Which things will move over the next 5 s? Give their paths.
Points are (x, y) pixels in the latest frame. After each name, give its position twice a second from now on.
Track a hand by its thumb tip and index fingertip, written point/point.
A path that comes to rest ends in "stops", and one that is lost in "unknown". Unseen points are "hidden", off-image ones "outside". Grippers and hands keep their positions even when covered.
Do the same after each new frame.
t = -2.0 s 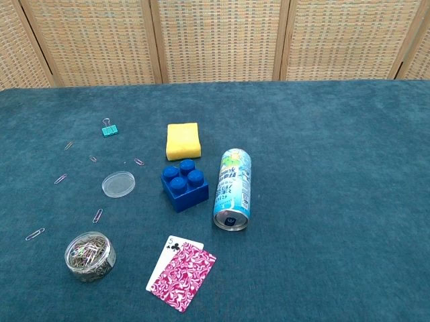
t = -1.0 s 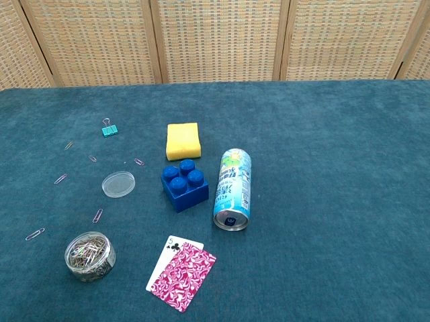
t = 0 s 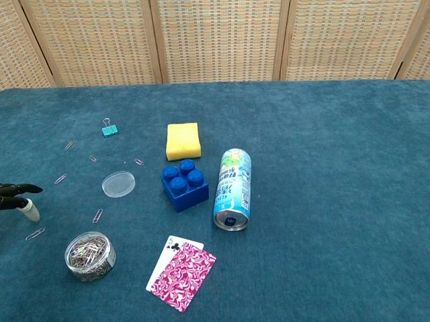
robot hand: (0, 229)/(38, 221) (0, 234)/(42, 227) (0, 236)/(39, 231) (0, 221)/(30, 211) (1, 235)/(40, 231) (0, 244)/(39, 238) (4, 238)/(28, 222) (13, 241)/(28, 224) (20, 243)/(31, 230) (25, 244)/(33, 234) (29, 243)/(34, 236)

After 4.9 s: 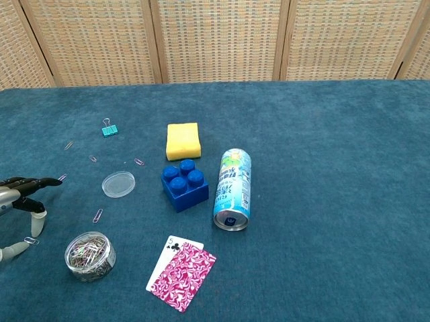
metal paper clip: (32, 241) (32, 240) (31, 222) (53, 225) (74, 239) (82, 249) stops
robot hand: (28, 243)/(34, 236) (30, 242)/(34, 237) (29, 224)/(33, 220) (50, 227)/(56, 222) (71, 241)/(77, 236) (66, 230)/(91, 200) (43, 178)/(64, 163) (39, 160)/(57, 163) (41, 161)/(57, 168) (45, 166)/(61, 174) (52, 171)/(68, 177)

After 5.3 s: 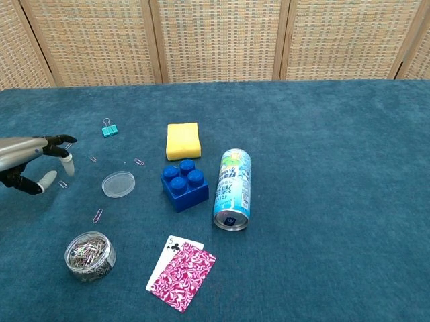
metal paper clip: (63, 184) (63, 184) (63, 184) (63, 184) (60, 187) (57, 181) (58, 190) (65, 214) (73, 241) (85, 252) (85, 252)
robot hand: (55, 172)/(71, 175) (57, 182)/(69, 167) (56, 183)/(64, 174) (58, 188)/(65, 180) (60, 188)/(61, 187) (58, 182)/(58, 180) (60, 191)/(61, 188) (66, 215)/(68, 213) (74, 243)/(77, 241) (75, 234)/(116, 197) (76, 194)/(98, 195)

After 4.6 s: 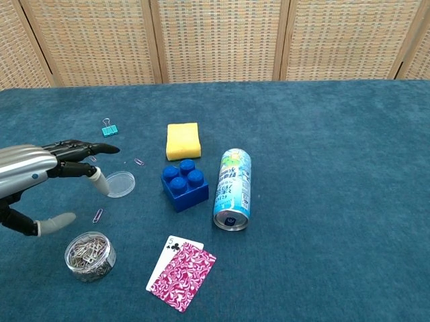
metal paper clip: (97, 215) (97, 215) (97, 215) (93, 217) (88, 219) stops
robot hand: (75, 215)/(107, 194) (76, 188)/(95, 196) (88, 201)/(105, 209) (80, 207)/(98, 215) (66, 217)/(94, 195) (72, 222)/(90, 202) (79, 224)/(89, 211) (84, 223)/(90, 214) (86, 222)/(91, 216) (87, 222)/(90, 218) (85, 220)/(88, 218)

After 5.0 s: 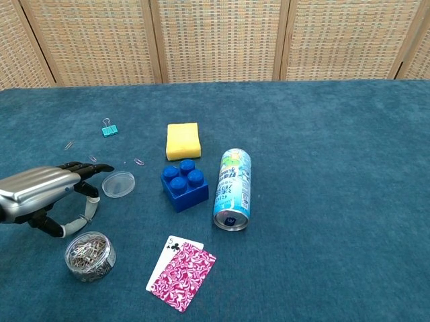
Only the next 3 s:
metal paper clip: (85, 219) (83, 208) (76, 226) (77, 242) (84, 250) stops
robot hand: (85, 220)/(88, 218) (83, 210)/(86, 207) (76, 228)/(80, 225) (73, 241)/(87, 232) (70, 239)/(106, 202) (64, 229)/(108, 169) outside

